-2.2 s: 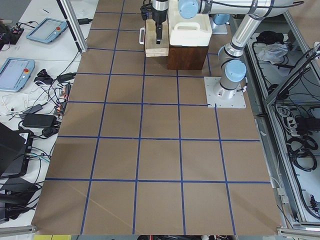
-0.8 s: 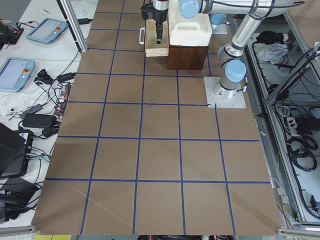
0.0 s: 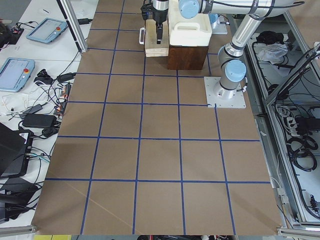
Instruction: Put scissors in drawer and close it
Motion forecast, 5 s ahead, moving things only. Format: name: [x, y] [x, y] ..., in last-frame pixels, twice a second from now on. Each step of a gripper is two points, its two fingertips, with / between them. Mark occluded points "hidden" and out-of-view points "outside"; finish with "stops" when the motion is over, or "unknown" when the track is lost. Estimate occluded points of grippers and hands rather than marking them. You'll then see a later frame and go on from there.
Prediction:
robot's right gripper: outside outside [158, 3]/[149, 3] [158, 5]/[150, 5] [158, 7]/[151, 7] [156, 7]/[152, 7] [156, 7]/[152, 7] [156, 6]/[152, 6] [154, 0]/[153, 0] outside [156, 3]/[148, 4]

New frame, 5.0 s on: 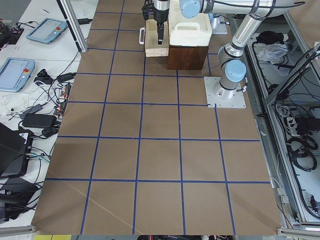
orange-handled scissors: hidden hidden hidden hidden hidden hidden hidden hidden hidden [152, 24] [153, 30]
robot's right gripper: [156, 4]/[148, 4] [159, 5]/[152, 6] [161, 7]/[153, 7] [160, 8]/[155, 8] [159, 7]/[155, 8] [157, 4]/[154, 4] outside outside [151, 8]/[147, 7] [156, 23]/[151, 23] [157, 34]/[152, 33]

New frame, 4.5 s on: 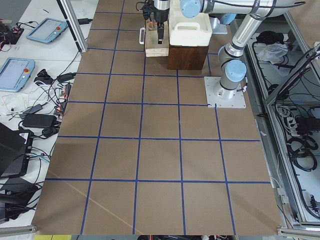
orange-handled scissors: [152, 23] [153, 30] [154, 36] [154, 40] stops
robot's left gripper: [160, 44]/[159, 35] [160, 44]/[159, 35] [160, 44]/[159, 35] [160, 44]/[159, 35] [159, 44]/[159, 35] [158, 44]/[159, 34] [156, 45]/[156, 36] [149, 46]/[150, 37] [139, 39]/[139, 29] [131, 38]/[131, 28] [127, 40]/[128, 31]
robot's right gripper: [156, 23]/[151, 23] [157, 33]/[152, 33] [158, 36]/[153, 36] [159, 35]/[151, 35] [159, 32]/[146, 30] [152, 20]/[140, 15] [152, 2]/outside outside outside stops

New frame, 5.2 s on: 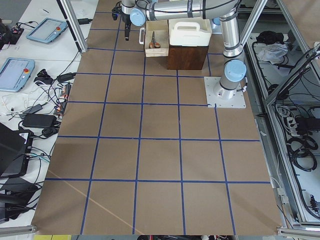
orange-handled scissors: [154, 41] [154, 41] [154, 41] [154, 41] [154, 41] [155, 41] [157, 41] [158, 41] [160, 41] [162, 41] [163, 41]
wooden drawer with white handle: [157, 38] [157, 38] [157, 38] [157, 38] [157, 38] [158, 38] [159, 38] [161, 38] [163, 38] [165, 38] [167, 38]
robot's left gripper: [128, 42]/[129, 33] [130, 47]/[132, 39] [134, 48]/[135, 40] [137, 49]/[137, 40] [139, 49]/[139, 41] [142, 48]/[140, 40] [143, 47]/[142, 39] [145, 47]/[143, 39] [147, 47]/[144, 39] [149, 47]/[147, 40] [152, 47]/[150, 40]

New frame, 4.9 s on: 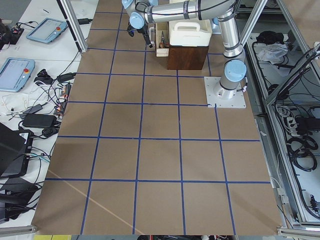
wooden drawer with white handle: [166, 38] [169, 38] [171, 38] [173, 38] [175, 38] [177, 38] stops
robot's left gripper: [151, 47]/[149, 40] [154, 47]/[152, 40] [157, 47]/[155, 40] [160, 46]/[157, 40] [162, 46]/[159, 40] [163, 46]/[160, 40] [164, 46]/[161, 41] [164, 46]/[162, 40] [161, 44]/[158, 38] [151, 36]/[149, 28] [142, 35]/[142, 26]

